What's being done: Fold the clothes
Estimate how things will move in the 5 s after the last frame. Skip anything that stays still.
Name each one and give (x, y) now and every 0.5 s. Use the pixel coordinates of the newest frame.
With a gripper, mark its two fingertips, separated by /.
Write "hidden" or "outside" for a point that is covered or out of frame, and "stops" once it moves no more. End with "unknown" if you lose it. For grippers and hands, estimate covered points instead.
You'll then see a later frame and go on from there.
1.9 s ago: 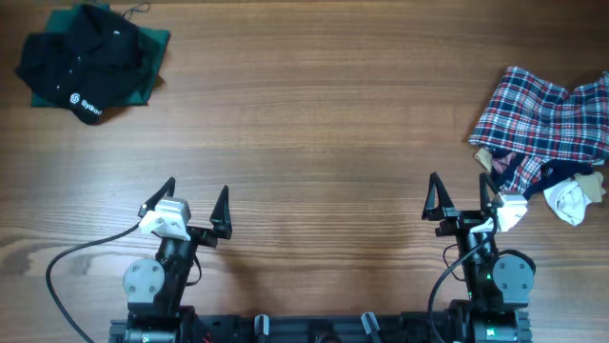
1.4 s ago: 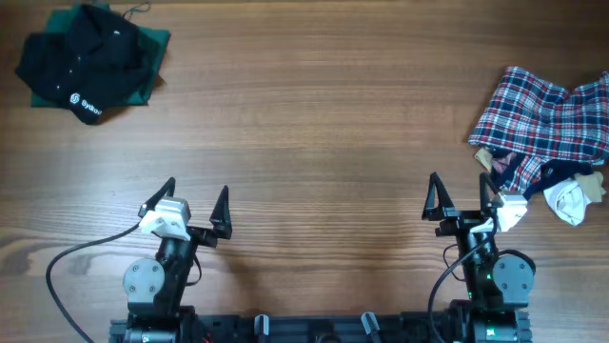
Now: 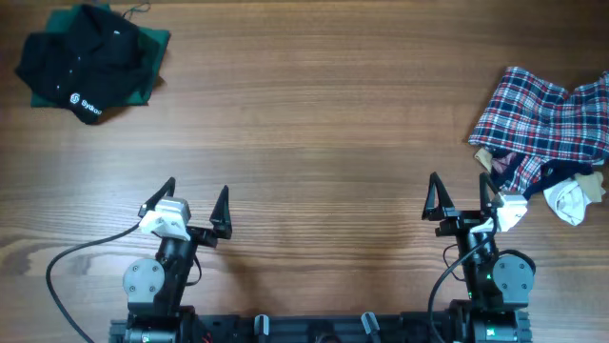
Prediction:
plaid garment with navy trim: (544, 126) (544, 126) (544, 126) (544, 126) (544, 126) (544, 126) (544, 126) (544, 126) (540, 124) (525, 109) (395, 118)
robot's right gripper: (435, 174)/(480, 174) (437, 173)/(481, 174) (454, 175)/(479, 161) (474, 88)/(527, 100) outside (607, 103)/outside outside (607, 130)/outside outside (539, 23)/(540, 24) (347, 51)/(348, 51)

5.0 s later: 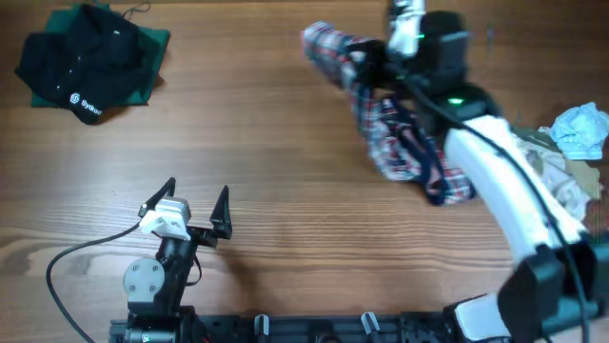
plaid garment with navy trim: (395, 118) (341, 141) (341, 141) (341, 141) (339, 140) (340, 144) (334, 149) (331, 150) (332, 150) (333, 150) (327, 151)
robot's right gripper: (347, 51)/(348, 51) (254, 88)/(274, 89) (310, 81)/(342, 90) (281, 113)/(310, 125) (277, 123)/(280, 124) (226, 140)/(226, 140) (191, 147)/(215, 141) (286, 70)/(310, 79) (272, 107)/(295, 116) (246, 115)/(260, 118) (204, 146)/(205, 146)

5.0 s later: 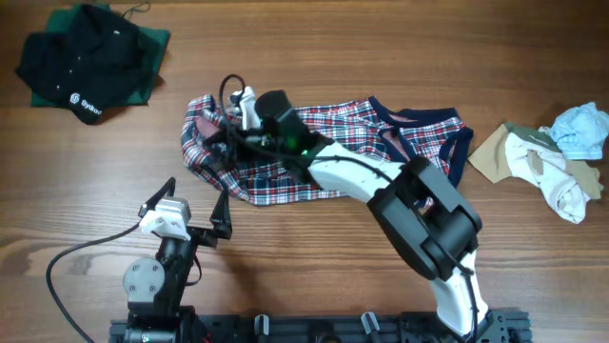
robot's left gripper: (173, 179)/(222, 186) (174, 179)/(223, 186) (174, 179)/(223, 186) (173, 179)/(222, 186) (174, 179)/(223, 186) (174, 179)/(223, 186) (173, 179)/(222, 186) (176, 175)/(226, 185) (190, 161)/(237, 185) (207, 138)/(245, 128) (196, 188)/(226, 155)
robot's right gripper: (204, 146)/(205, 146) (169, 165)/(187, 161) (219, 117)/(237, 118) (222, 132)/(246, 137) (216, 131)/(238, 140) (204, 129)/(206, 129) (310, 53)/(321, 64) (457, 82)/(500, 107) (458, 90)/(500, 117) (458, 94)/(499, 122) (457, 94)/(498, 122)

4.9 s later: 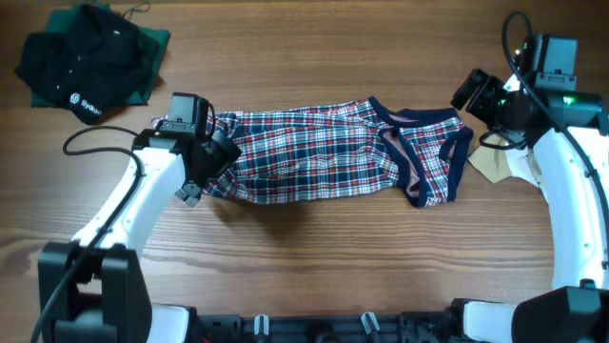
plaid garment with navy trim: (318, 152) (318, 152) (318, 152) (317, 153) (297, 167) (272, 181) (267, 186) (267, 187) (269, 184) (317, 170) (353, 159)
robot's left gripper: (200, 189)/(231, 156) (203, 186)/(235, 156) (203, 190)/(236, 163) (212, 187)/(214, 186) (181, 210)/(187, 207) (140, 237)/(153, 227) (144, 219)/(165, 201) (193, 196)/(193, 196) (197, 188)/(199, 187) (196, 188)/(200, 185) (211, 184)/(211, 184)
robot's right gripper: (457, 94)/(498, 122) (456, 94)/(496, 122) (456, 94)/(496, 122) (455, 95)/(496, 123) (456, 95)/(496, 123) (455, 95)/(496, 123) (428, 152)/(430, 153) (359, 188)/(359, 188) (369, 169)/(369, 170) (413, 134)/(413, 134) (459, 139)/(459, 139)

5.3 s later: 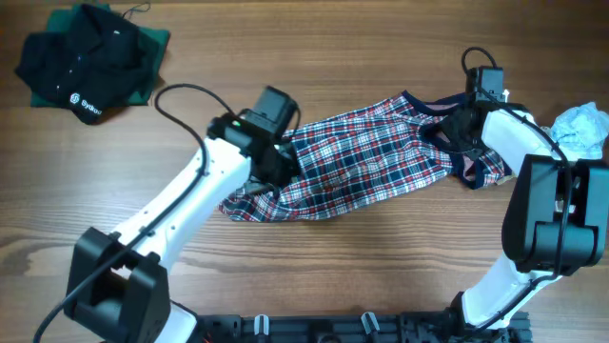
plaid garment with navy trim: (353, 159) (350, 159) (347, 161) (346, 162) (345, 164) (343, 165) (342, 167) (341, 168) (341, 170) (339, 168) (325, 155)
robot's left gripper: (285, 179)/(285, 179) (271, 201)/(271, 201) (197, 225)/(197, 225) (273, 155)/(273, 154) (275, 175)/(275, 175) (254, 187)/(254, 187) (196, 226)/(196, 226) (188, 195)/(196, 191) (230, 207)/(263, 195) (233, 198)/(233, 198) (220, 149)/(220, 149)
robot's right gripper: (459, 139)/(459, 139) (459, 139)/(459, 139) (459, 139)/(459, 139) (458, 137)/(458, 138) (457, 137)/(457, 138) (457, 137)/(457, 138) (457, 137)/(457, 137) (442, 130)/(456, 141) (414, 127)/(414, 127) stops

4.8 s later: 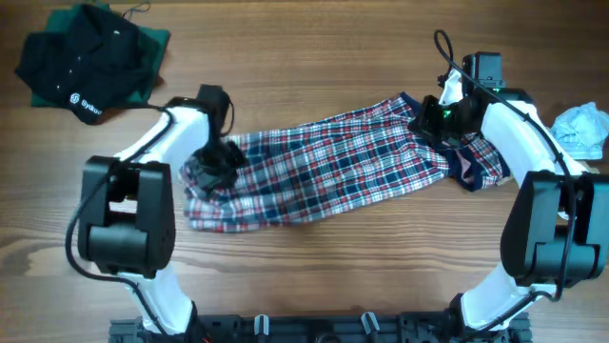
plaid garment with navy trim: (335, 165) (311, 139) (307, 142) (304, 143) (301, 143) (300, 143) stops
robot's left gripper: (231, 187)/(231, 187) (190, 142)/(228, 125) (179, 174)/(220, 157) (186, 172)/(215, 158) (152, 190)/(186, 175) (108, 214)/(147, 195) (134, 158)/(169, 134) (170, 135)/(193, 124) (166, 142)/(169, 141) (131, 148)/(147, 142) (123, 130)/(154, 108)
robot's right gripper: (410, 127)/(410, 127) (410, 128)/(410, 128) (386, 132)/(387, 132) (381, 142)/(383, 142) (393, 140)/(397, 141) (393, 140)/(399, 141) (392, 141)/(400, 142) (391, 141)/(401, 142) (392, 141)/(400, 143) (389, 143)/(403, 145) (378, 134)/(419, 144)

